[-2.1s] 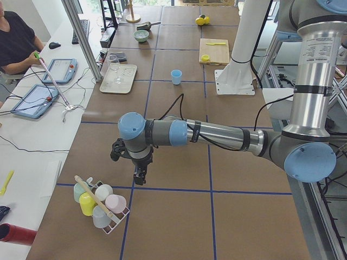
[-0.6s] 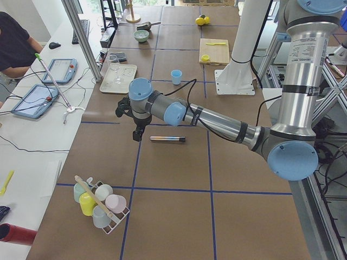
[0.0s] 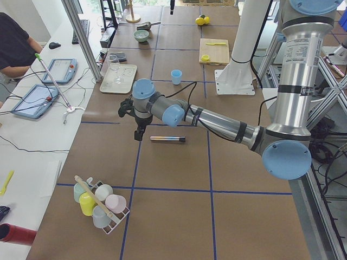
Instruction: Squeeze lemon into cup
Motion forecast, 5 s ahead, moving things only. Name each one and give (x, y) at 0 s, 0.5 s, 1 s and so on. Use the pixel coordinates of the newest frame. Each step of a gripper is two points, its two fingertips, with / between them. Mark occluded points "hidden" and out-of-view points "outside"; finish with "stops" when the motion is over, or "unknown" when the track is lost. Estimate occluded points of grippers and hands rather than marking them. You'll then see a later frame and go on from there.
robot's right gripper: (171, 15)/(172, 11) (182, 28)/(183, 23) (195, 42)/(197, 37) (201, 52)/(202, 46) (203, 57)/(204, 51) (204, 59)/(205, 53) (205, 61)/(205, 54) (205, 61)/(205, 55) (204, 61)/(204, 56) stops

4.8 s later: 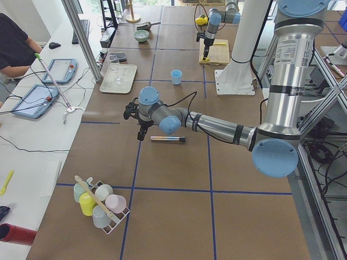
yellow lemon slice: (205, 57) (203, 56) (202, 55) (200, 53) (196, 54) (188, 59) (181, 64) (179, 66) (176, 68) hidden hidden
robot's right gripper: (203, 60)/(204, 56) (201, 58)/(202, 54) (200, 55)/(201, 52) (199, 54)/(199, 50) (194, 53)/(195, 50) (185, 59)/(187, 56) (178, 65)/(179, 62) (173, 70)/(175, 66) stops

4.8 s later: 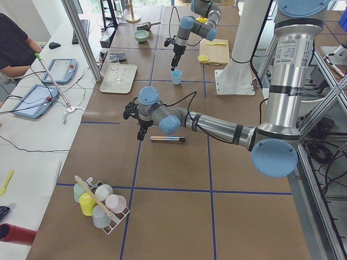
steel muddler with black tip: (168, 139) (168, 139) (168, 139) (168, 139) (168, 139) (168, 139) (168, 139) (168, 139) (168, 138) (168, 135) (164, 131)
robot's left gripper: (142, 139)/(148, 125) (142, 139)/(148, 126) (149, 138)/(152, 125) (151, 139)/(154, 128) (155, 142)/(159, 131) (156, 145)/(160, 133) (157, 146)/(159, 134) (157, 145)/(159, 134) (157, 144)/(159, 137) (158, 142)/(159, 138) (155, 133)/(157, 129)
robot's right gripper: (172, 71)/(175, 67) (175, 69)/(178, 63) (173, 54)/(175, 47) (167, 44)/(168, 37) (161, 33)/(161, 26) (160, 28)/(160, 21) (160, 27)/(160, 21) (160, 27)/(160, 21) stops

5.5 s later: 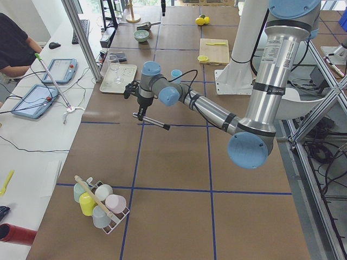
steel muddler with black tip: (151, 121) (143, 105) (134, 90) (131, 78) (134, 70) (137, 63) (143, 57) (153, 55) (163, 53) (171, 52) (175, 53)
robot's left gripper: (141, 121)/(142, 117) (128, 101)/(130, 98) (123, 83)/(125, 80) (120, 70)/(122, 67) (118, 62)/(120, 59) (126, 56)/(129, 54) (134, 50)/(136, 47) (143, 45)/(146, 42) (156, 45)/(158, 42) (169, 48)/(170, 45) (173, 48)/(174, 45)
robot's right gripper: (163, 16)/(162, 11) (168, 9)/(167, 4) (169, 8)/(168, 3) (167, 8)/(166, 3) (166, 5)/(166, 1) (168, 5)/(168, 0) (170, 3)/outside stops

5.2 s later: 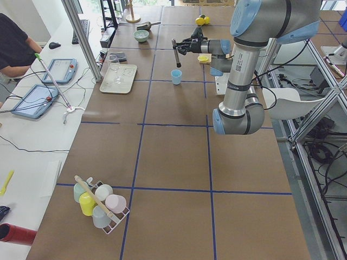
steel muddler with black tip: (176, 53) (176, 56) (176, 58) (175, 60) (175, 62) (174, 64) (174, 65) (173, 65) (173, 58) (171, 51) (165, 43)
robot's left gripper: (173, 48)/(174, 45) (173, 50)/(174, 47) (172, 51)/(174, 49) (172, 54)/(174, 51) (171, 55)/(172, 53) (170, 57)/(172, 55) (170, 59)/(172, 57) (170, 61)/(172, 59) (170, 57)/(172, 55) (168, 43)/(170, 41) (163, 35)/(165, 33)

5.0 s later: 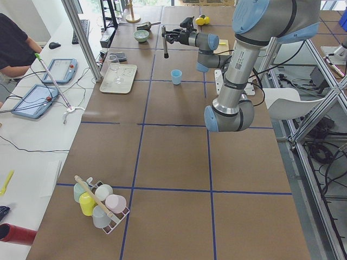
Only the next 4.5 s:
steel muddler with black tip: (165, 42) (159, 48) (157, 58) (160, 75) (165, 88) (169, 102) (172, 117) (173, 126) (171, 130) (170, 133)
robot's left gripper: (162, 35)/(164, 33) (155, 34)/(158, 32) (152, 50)/(155, 49) (154, 68)/(158, 67) (156, 80)/(160, 77) (159, 103)/(162, 100) (162, 120)/(164, 116) (162, 126)/(164, 122) (161, 129)/(163, 126) (160, 134)/(161, 131)

